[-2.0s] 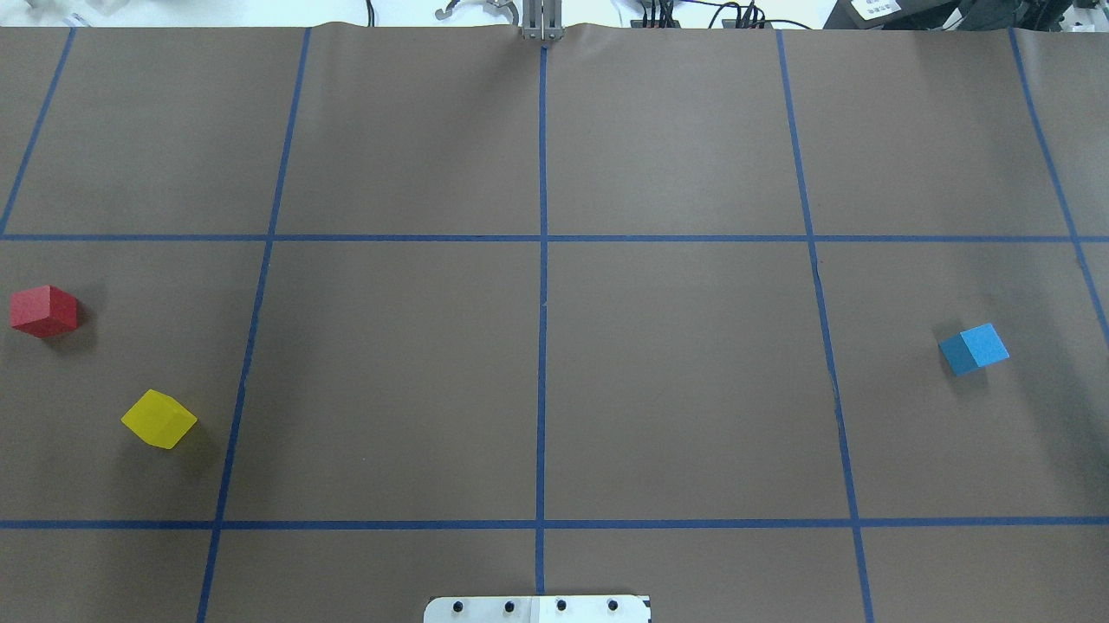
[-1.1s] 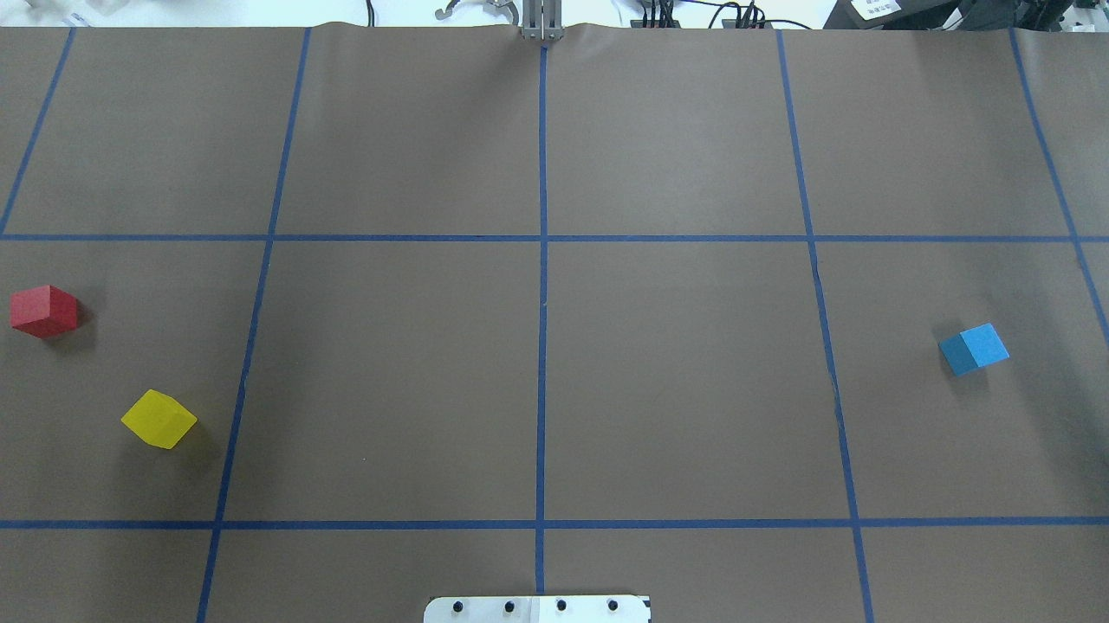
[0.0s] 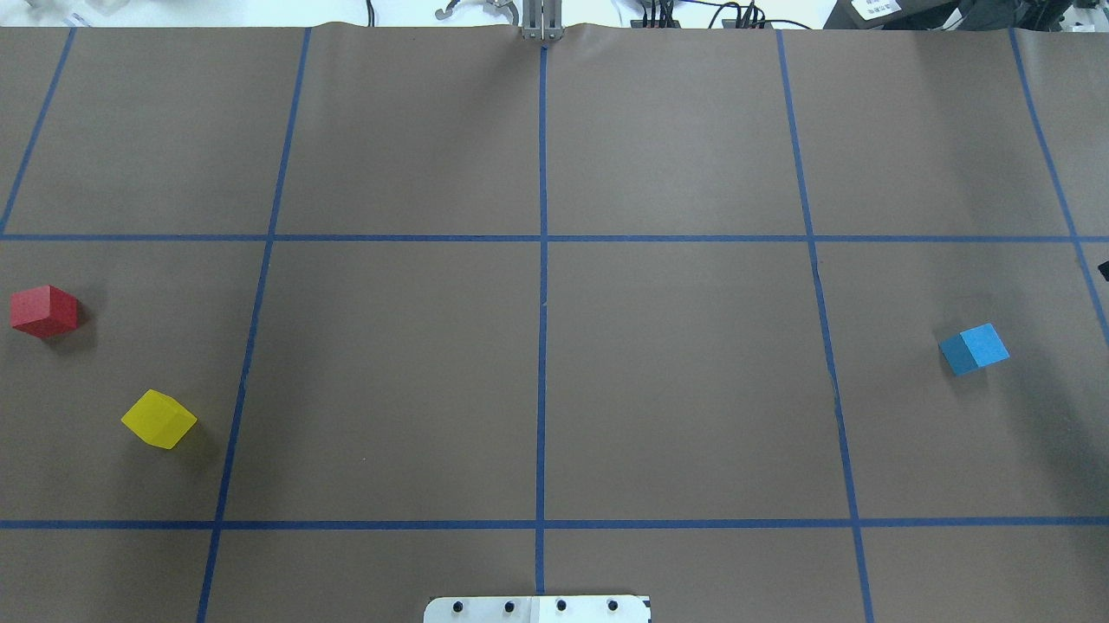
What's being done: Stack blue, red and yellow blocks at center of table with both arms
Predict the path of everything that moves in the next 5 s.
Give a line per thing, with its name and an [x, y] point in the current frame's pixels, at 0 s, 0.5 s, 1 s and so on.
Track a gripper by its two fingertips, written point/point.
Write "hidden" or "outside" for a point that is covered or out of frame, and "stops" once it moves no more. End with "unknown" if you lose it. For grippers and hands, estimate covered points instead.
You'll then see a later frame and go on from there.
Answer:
blue block: [974, 350] [974, 350] [974, 350] [973, 350] [968, 347] [918, 304] [792, 254] [627, 258] [546, 271] [544, 286] [545, 290]
robot's right gripper: [1107, 274]/outside [1000, 319]/[1053, 308] [958, 348]/[1014, 341] [953, 360]/[1004, 351] [955, 366]/[988, 356] [914, 322]/[943, 313] [765, 255]/[799, 252] [604, 268]/[641, 269] [524, 285]/[560, 289] [528, 297]/[563, 300] [531, 303]/[565, 305]

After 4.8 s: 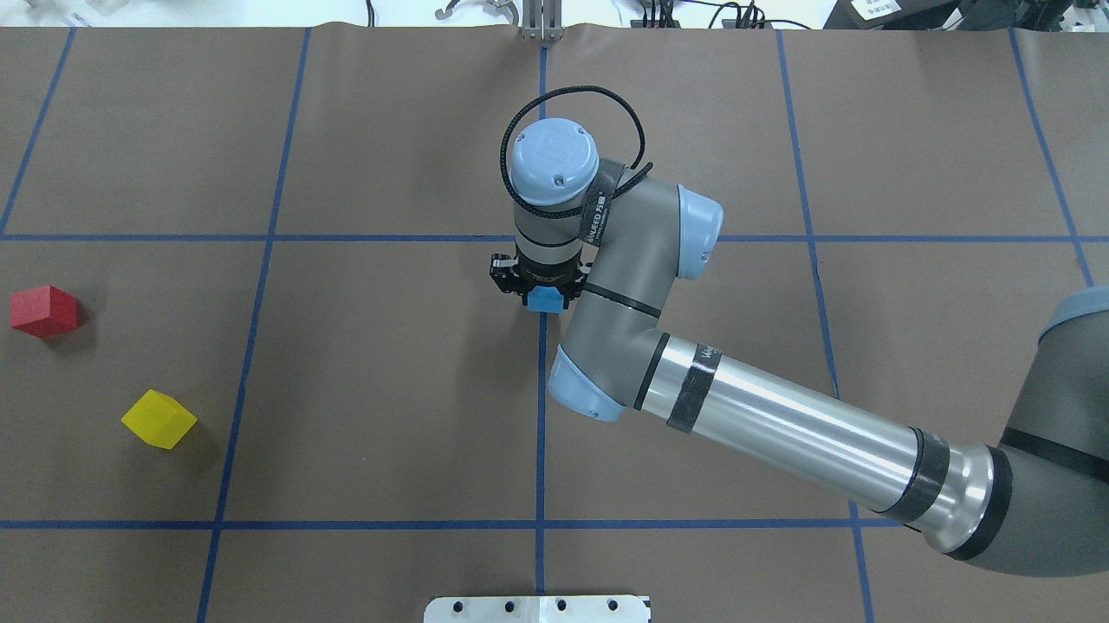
robot's left gripper: outside outside outside outside outside outside outside outside outside outside/[5, 285] outside/[41, 302]
robot's right gripper: [530, 300]/[564, 303] [531, 304]/[565, 306] [530, 305]/[565, 306] [530, 306]/[564, 306] [529, 308]/[563, 308] [528, 308]/[563, 308] [525, 308]/[565, 307] [508, 300]/[571, 298] [559, 289]/[624, 289] [599, 291]/[663, 293] [607, 294]/[672, 295]

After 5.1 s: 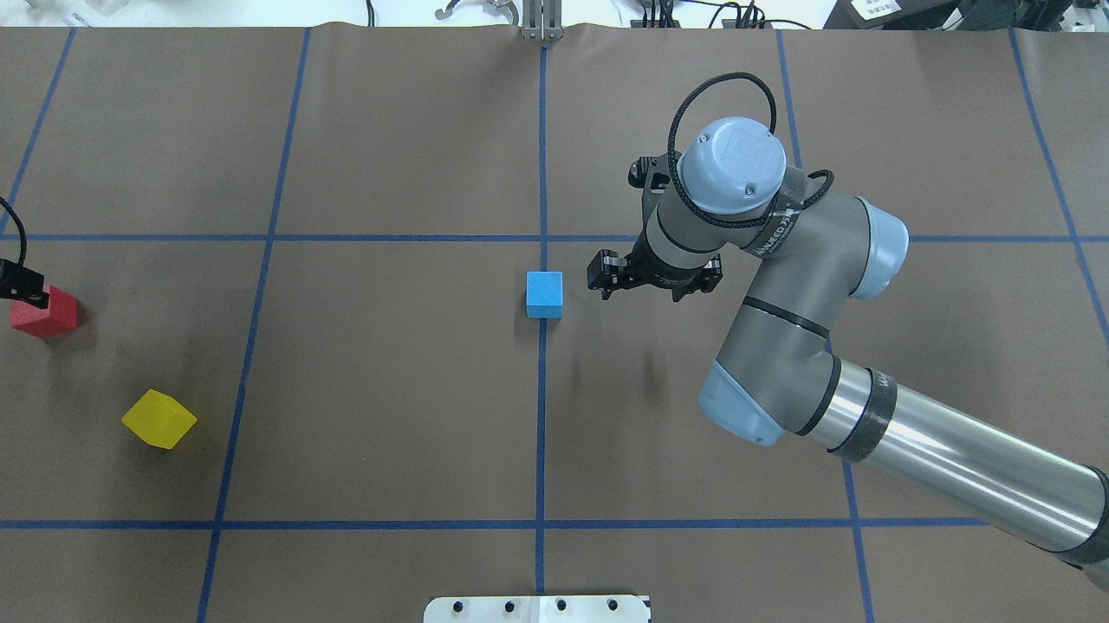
red block: [45, 311] [45, 311] [45, 311] [46, 313] [64, 305] [198, 243] [379, 240] [512, 239] [529, 249] [539, 269] [544, 274]
robot's left gripper: outside/[44, 302] outside/[56, 297] outside/[67, 305] [12, 313]/[76, 308] [49, 307]/[87, 303] [185, 238]/[225, 232] [379, 248]/[421, 243] [499, 242]/[540, 243] [510, 250]/[549, 251] [519, 272]/[558, 275] [525, 276]/[563, 279]
robot's right gripper: [608, 294]/[673, 296] [611, 295]/[675, 296] [609, 295]/[673, 296] [607, 292]/[672, 294] [614, 290]/[679, 292] [689, 274]/[754, 274] [799, 250]/[863, 246] [870, 247]/[935, 242] [924, 242]/[988, 238] [933, 241]/[996, 238] [933, 241]/[996, 239]

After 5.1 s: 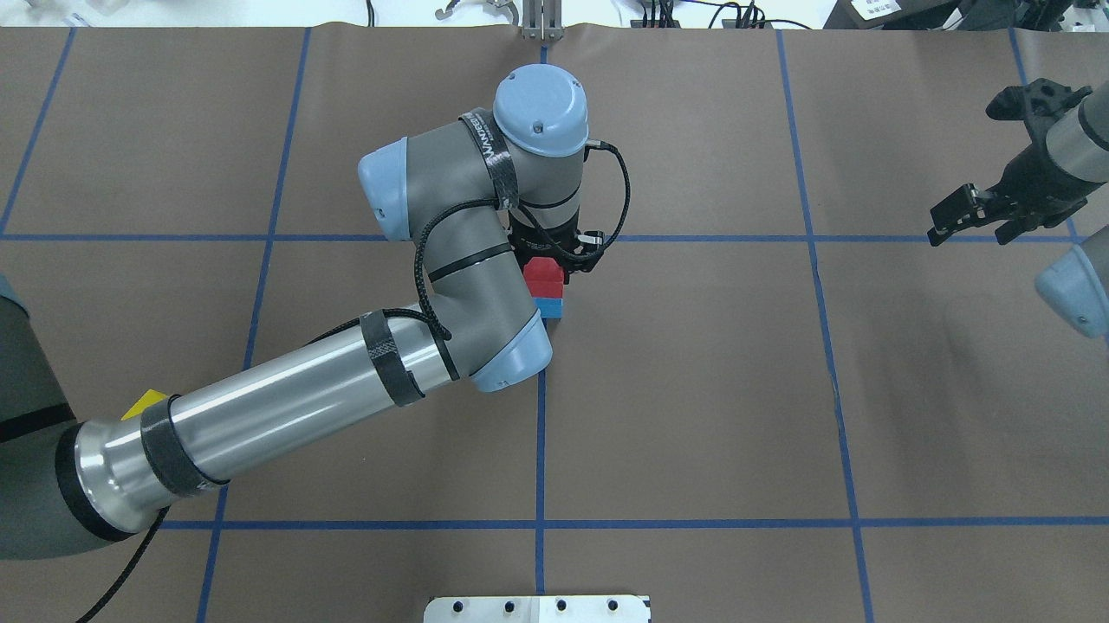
robot's left gripper: [525, 275]/[563, 278] [525, 278]/[563, 281] [526, 280]/[564, 283] [526, 280]/[563, 283] [524, 280]/[562, 283] [525, 281]/[563, 283] [523, 283]/[566, 286] [514, 278]/[579, 283] [447, 280]/[518, 285] [226, 360]/[303, 356] [133, 387]/[196, 402]

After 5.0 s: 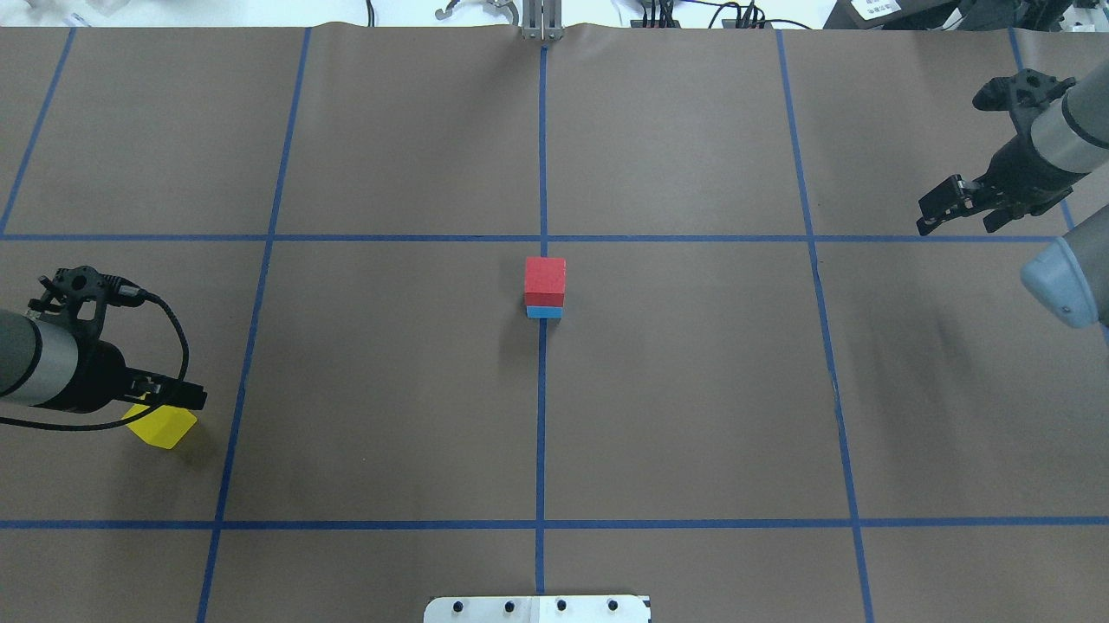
yellow block: [159, 419] [159, 419] [159, 419] [159, 419] [159, 419] [159, 419] [162, 419] [242, 384] [387, 318] [505, 256] [536, 250]
robot's left gripper: [139, 388]/[204, 399] [126, 387]/[175, 421] [126, 388]/[175, 423] [133, 387]/[181, 421] [130, 390]/[178, 424] [132, 395]/[180, 428] [145, 407]/[177, 429] [194, 394]/[224, 413] [365, 315]/[407, 322] [488, 254]/[530, 256] [517, 252]/[558, 254]

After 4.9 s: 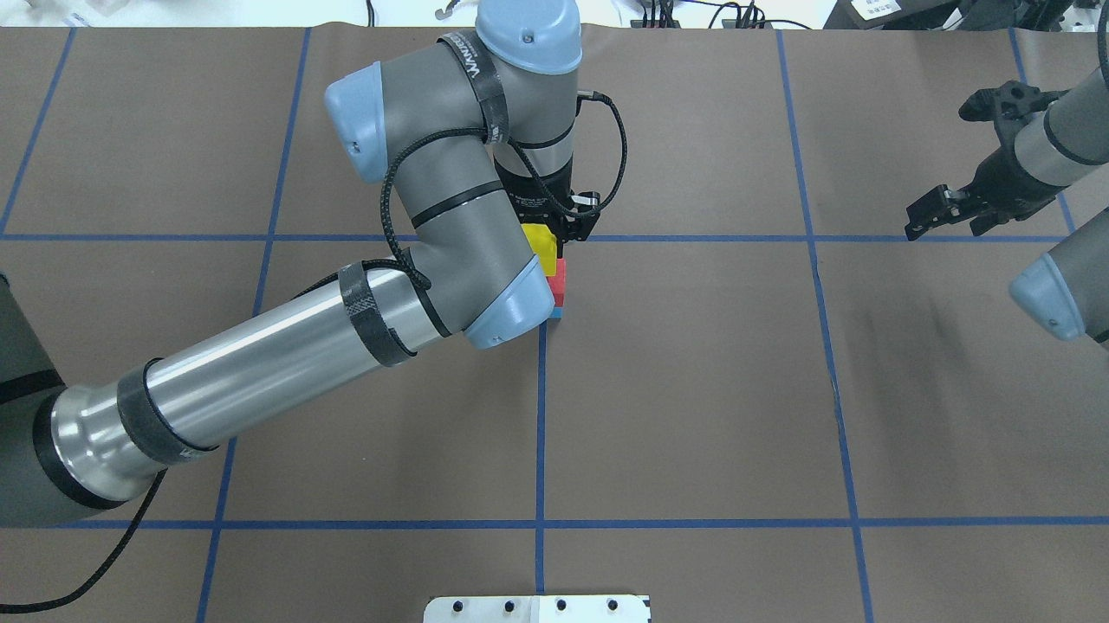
yellow block: [535, 249] [542, 255] [547, 259] [544, 260] [544, 261] stops
robot's left gripper: [515, 251]/[556, 253] [521, 258]/[562, 260] [527, 262]/[567, 262] [524, 264]/[564, 263] [523, 264]/[563, 264] [525, 264]/[566, 263] [526, 266]/[566, 265] [525, 267]/[565, 266] [525, 268]/[565, 267] [526, 270]/[566, 269] [511, 267]/[578, 266]

